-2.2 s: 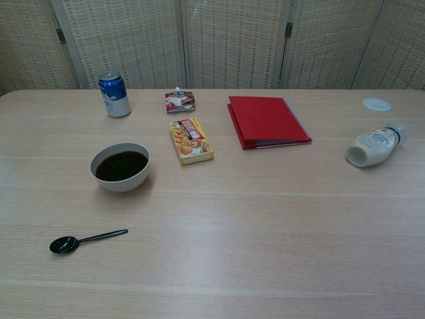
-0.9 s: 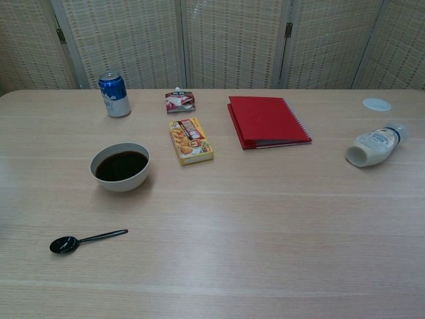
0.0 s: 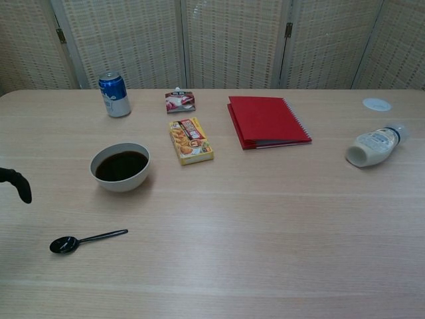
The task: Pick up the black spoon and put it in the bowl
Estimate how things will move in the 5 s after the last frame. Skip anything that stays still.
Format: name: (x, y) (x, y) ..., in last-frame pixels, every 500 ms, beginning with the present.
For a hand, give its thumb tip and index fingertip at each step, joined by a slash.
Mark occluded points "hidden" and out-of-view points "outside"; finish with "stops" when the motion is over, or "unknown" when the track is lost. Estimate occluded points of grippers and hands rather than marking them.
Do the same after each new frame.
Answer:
black plastic spoon: (84, 241) (84, 241) (84, 241) (83, 240) (77, 238) (69, 233) stops
left robot hand: (0, 221)/(29, 201) (10, 247)/(55, 227) (22, 262)/(64, 242) (22, 262)/(63, 242) (14, 251)/(51, 237) (14, 228)/(49, 213) (32, 222)/(65, 200) (62, 237)/(86, 211) (77, 242)/(92, 221) (80, 243)/(91, 226) (82, 243)/(90, 229)

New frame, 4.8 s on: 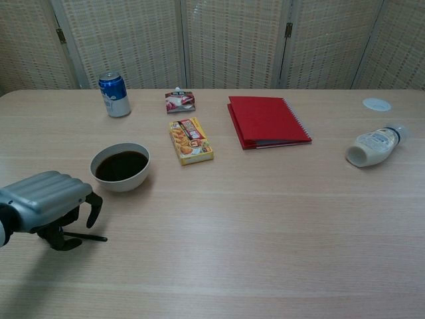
black plastic spoon: (68, 233) (68, 233) (68, 233) (68, 234) (68, 236) (68, 234) (62, 223) (65, 184) (90, 149) (128, 148) (136, 151)
left robot hand: (80, 241)/(89, 227) (84, 246)/(92, 232) (86, 243)/(93, 230) (87, 245)/(92, 236) (87, 246)/(89, 241) (85, 244)/(87, 240) (80, 233)/(80, 229) (86, 187)/(84, 183) (109, 142)/(107, 138) (146, 138)/(144, 134) (152, 141)/(150, 137)

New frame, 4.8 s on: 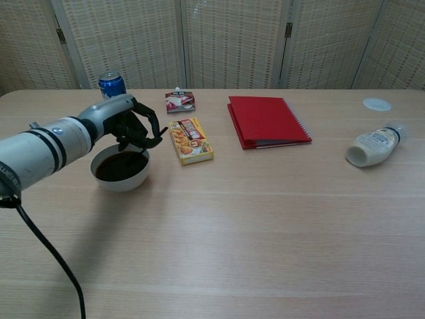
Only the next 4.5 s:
black plastic spoon: (143, 150) (125, 153) (128, 160) (126, 160) (126, 160) (131, 161) (125, 162) (126, 166) (120, 157) (111, 159)
white bowl of dark liquid: (120, 167) (120, 167) (120, 167) (120, 167) (120, 167) (120, 167) (118, 167) (117, 167) (117, 167) (110, 167)
left robot hand: (159, 139)/(157, 136) (141, 144)/(139, 140) (146, 153)/(143, 149) (143, 154)/(141, 150) (143, 154)/(141, 150) (147, 155)/(145, 151) (143, 157)/(141, 153) (144, 161)/(142, 157) (138, 152)/(135, 148) (125, 152)/(127, 146)

